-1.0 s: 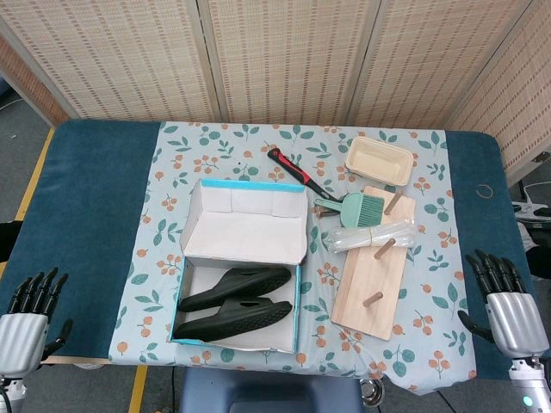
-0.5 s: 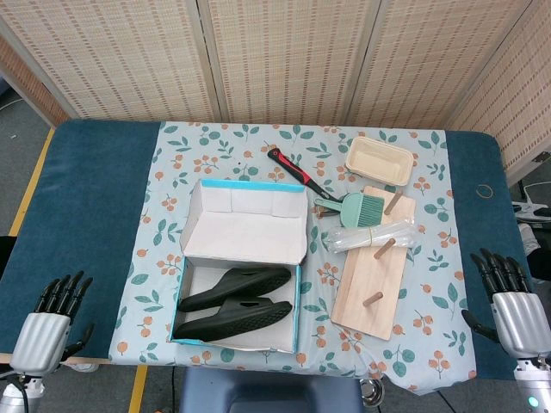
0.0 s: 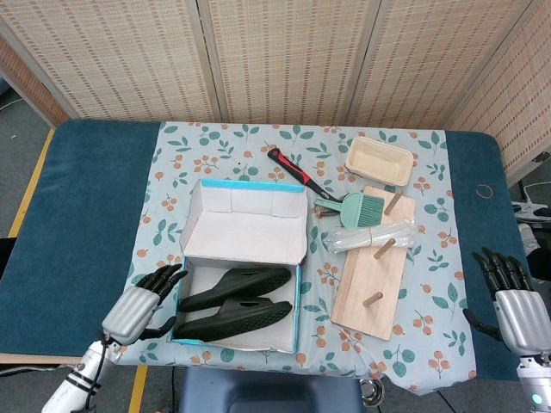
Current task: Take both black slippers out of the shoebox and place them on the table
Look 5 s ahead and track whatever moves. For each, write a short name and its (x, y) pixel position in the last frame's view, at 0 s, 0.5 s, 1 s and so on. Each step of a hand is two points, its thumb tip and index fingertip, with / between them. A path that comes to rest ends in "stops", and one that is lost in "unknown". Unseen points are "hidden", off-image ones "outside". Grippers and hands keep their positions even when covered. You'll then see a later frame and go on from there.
black slipper: (236, 286) (236, 286) (235, 286) (238, 282) (224, 258) (113, 213) (82, 216) (100, 237) (126, 256) stops
black slipper: (234, 320) (234, 320) (234, 319) (235, 319) (237, 308) stops
left robot hand: (175, 318)/(187, 272) (205, 313)/(221, 267) (201, 309)/(213, 281) (203, 305)/(211, 282) (190, 287)/(191, 266) (93, 248)/(85, 231) (68, 248)/(62, 231) (95, 266)/(84, 230) (114, 284)/(109, 240) (180, 306)/(176, 252) (203, 311)/(229, 268)
right robot hand: (464, 310)/(474, 253) (467, 311)/(477, 253) (465, 311)/(475, 254) (464, 312)/(473, 255) (463, 314)/(472, 257) (459, 321)/(464, 263) (457, 324)/(461, 266) (459, 325)/(464, 267) (459, 327)/(464, 268) stops

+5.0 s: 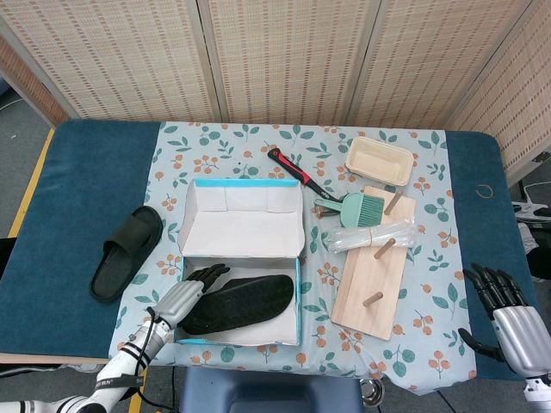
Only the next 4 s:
black slipper: (127, 253) (127, 253) (127, 253) (127, 253) (127, 253) (127, 253) (131, 254) (152, 261) (157, 262)
black slipper: (237, 305) (233, 312) (231, 324) (234, 318) (195, 257) (113, 201) (82, 211) (114, 234) (123, 239)
white and turquoise shoebox: (241, 262) (238, 267) (240, 280) (241, 280) stops
left robot hand: (203, 311)/(229, 268) (207, 317)/(228, 292) (209, 320)/(227, 303) (214, 315)/(236, 296) (172, 265)/(188, 237) (97, 218)/(105, 187) (88, 219)/(82, 199) (117, 230)/(102, 218) (112, 248)/(110, 218)
right robot hand: (459, 330)/(464, 271) (458, 329)/(462, 270) (460, 328)/(465, 269) (461, 327)/(466, 268) (459, 328)/(464, 270) (455, 332)/(457, 273) (453, 334)/(454, 276) stops

